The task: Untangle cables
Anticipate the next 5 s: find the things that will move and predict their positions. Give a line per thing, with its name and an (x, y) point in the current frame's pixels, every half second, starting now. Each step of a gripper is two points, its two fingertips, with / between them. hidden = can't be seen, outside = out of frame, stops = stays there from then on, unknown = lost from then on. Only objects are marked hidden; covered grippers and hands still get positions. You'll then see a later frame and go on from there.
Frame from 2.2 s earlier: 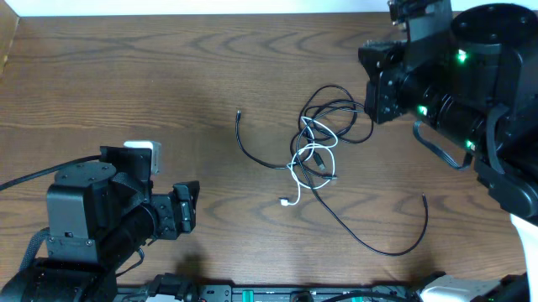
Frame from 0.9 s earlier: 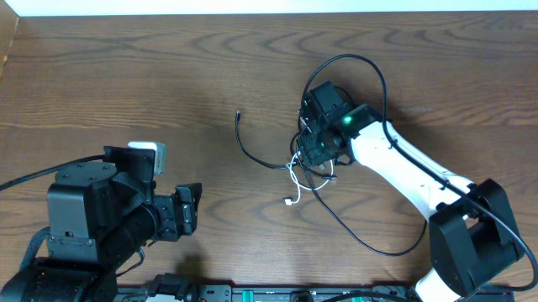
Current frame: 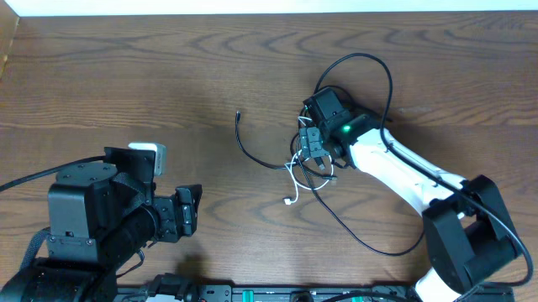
white cable: (310, 159) (304, 163) (309, 166) (332, 164) (348, 122) (392, 96) (408, 154) (357, 174) (381, 154) (404, 134) (427, 113)
long black cable: (345, 164) (343, 164) (349, 169) (359, 176) (357, 174) (360, 174) (364, 174) (357, 177) (367, 177) (376, 178) (386, 178)
short black cable: (304, 134) (303, 133) (303, 135) (318, 148) (324, 151) (330, 151) (330, 151) (323, 152) (332, 152) (342, 152) (351, 153)
robot's left gripper: (158, 184)/(200, 188) (158, 184)/(200, 188) (158, 184)/(200, 188) (158, 184)/(200, 188) (164, 186)/(205, 190) (164, 186)/(205, 190) (164, 186)/(205, 190) (164, 188)/(205, 192) (164, 188)/(205, 192) (164, 188)/(205, 192) (190, 180)/(223, 192)
robot's right gripper: (307, 141)/(339, 135) (318, 145)/(318, 145) (334, 153)/(334, 153) (342, 116)/(342, 116) (358, 74)/(358, 74) (431, 42)/(431, 42) (509, 106)/(509, 106) (402, 130)/(402, 130) (512, 83)/(512, 83) outside (485, 51)/(485, 51)

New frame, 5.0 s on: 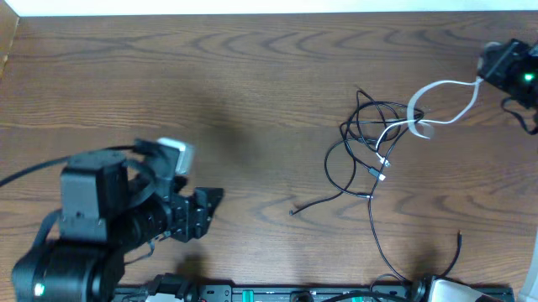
white cable: (427, 113) (422, 125) (417, 136) (425, 146) (417, 146) (419, 147) (393, 132) (453, 148) (486, 117) (506, 111) hidden
long black cable: (386, 178) (386, 178) (386, 178) (386, 178) (389, 180) (389, 179) (294, 135) (224, 134) (225, 150) (266, 159) (285, 163)
short black cable: (351, 153) (351, 153) (351, 153) (351, 153) (354, 155) (361, 161) (247, 121) (164, 125) (167, 143) (214, 151) (240, 155)
robot's left gripper: (190, 180)/(223, 192) (261, 131)/(285, 154) (330, 125)/(346, 152) (345, 109)/(360, 132) (363, 112)/(378, 135) (359, 141)/(360, 142) (223, 84)/(225, 85) (132, 102)/(134, 102) (156, 120)/(157, 120) (212, 132)/(213, 132) (231, 138)/(233, 138)
robot's right gripper: (485, 51)/(485, 51) (474, 70)/(474, 70) (476, 86)/(476, 86) (470, 101)/(470, 101) (468, 107)/(468, 107) (468, 108)/(468, 108) (471, 104)/(471, 104) (506, 104)/(506, 104) outside outside outside

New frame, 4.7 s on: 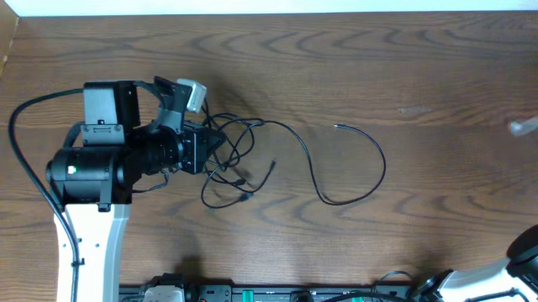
long black cable: (283, 162) (287, 164) (296, 163) (301, 166) (294, 165) (295, 165) (295, 165) (305, 160) (323, 153) (331, 153) (331, 153)
short black cable: (233, 154) (245, 155) (256, 153) (252, 154) (247, 154) (248, 154) (249, 153) (274, 123) (343, 95) (427, 97) (504, 71)
robot's left gripper: (222, 135)/(224, 136) (239, 139)/(241, 140) (257, 133)/(258, 134) (238, 133)/(269, 150) (198, 125)/(240, 141) (146, 141)/(197, 142) (146, 146)/(197, 147) (147, 149)/(197, 150) (189, 142)/(221, 147) (228, 148)/(255, 160) (228, 152)/(254, 164)
robot's right gripper: outside outside (500, 87)/(529, 118) (370, 110)/(407, 106) (319, 142)/(351, 123) (278, 171)/(296, 138) (267, 169)/(267, 169) (294, 126)/(294, 126) (380, 87)/(380, 87) outside outside

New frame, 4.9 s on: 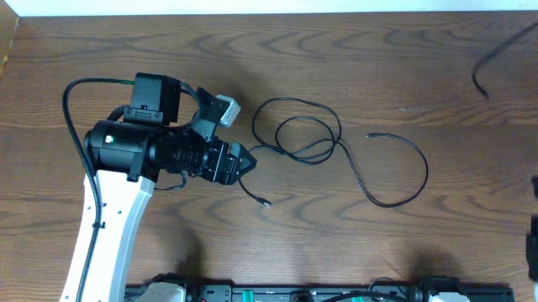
long black cable: (331, 153) (331, 153) (331, 153) (331, 153) (331, 153) (331, 153) (331, 153) (327, 154) (320, 155) stops
short black cable: (500, 57) (519, 127) (516, 158) (508, 154) stops
robot's left gripper: (228, 151)/(254, 163) (227, 158)/(254, 169) (226, 160)/(253, 172) (226, 161)/(253, 172) (220, 153)/(253, 166) (205, 150)/(245, 164) (203, 153)/(243, 167) stops
robot's right gripper: outside outside outside outside (436, 101)/(465, 115) (338, 151)/(365, 132) (329, 174)/(354, 151) (336, 161)/(336, 161) (285, 158)/(318, 158) (284, 169)/(315, 149) (293, 170)/(313, 141)

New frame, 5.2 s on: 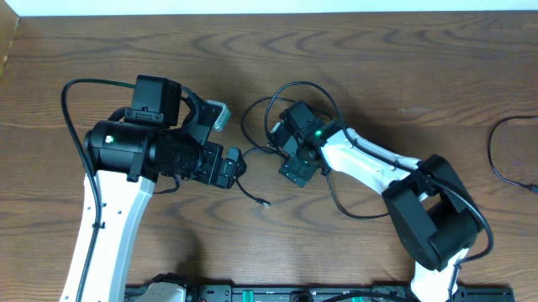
long black cable: (317, 156) (317, 150) (328, 138) (479, 105) (503, 149) (506, 151) (506, 149) (506, 149) (506, 149) (506, 149) (514, 182)
robot's left gripper: (205, 154)/(244, 168) (205, 154)/(244, 168) (205, 155)/(244, 168) (204, 157)/(244, 170) (204, 162)/(243, 175) (204, 162)/(243, 175) (204, 162)/(243, 175) (204, 162)/(243, 175) (204, 165)/(243, 177) (208, 168)/(246, 180) (207, 169)/(246, 180)
robot's right gripper: (289, 175)/(307, 148) (290, 159)/(290, 159) (309, 125)/(309, 125) (536, 34)/(536, 34) outside outside outside (444, 110)/(444, 110) (441, 143)/(441, 143) (456, 162)/(456, 162) (513, 184)/(513, 184)

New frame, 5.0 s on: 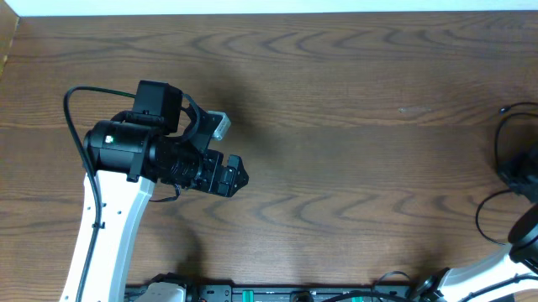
long black cable: (514, 182) (515, 182) (516, 181) (516, 181) (516, 181) (516, 181) (516, 181) (516, 181) (514, 173) (518, 149) (529, 130)
robot's right gripper: (513, 184)/(513, 184) outside outside (469, 130)/(479, 164) (488, 160)/(519, 199) (503, 206)/(522, 251) (526, 229)/(531, 275) (524, 225)/(529, 265) (518, 225)/(521, 244) outside outside

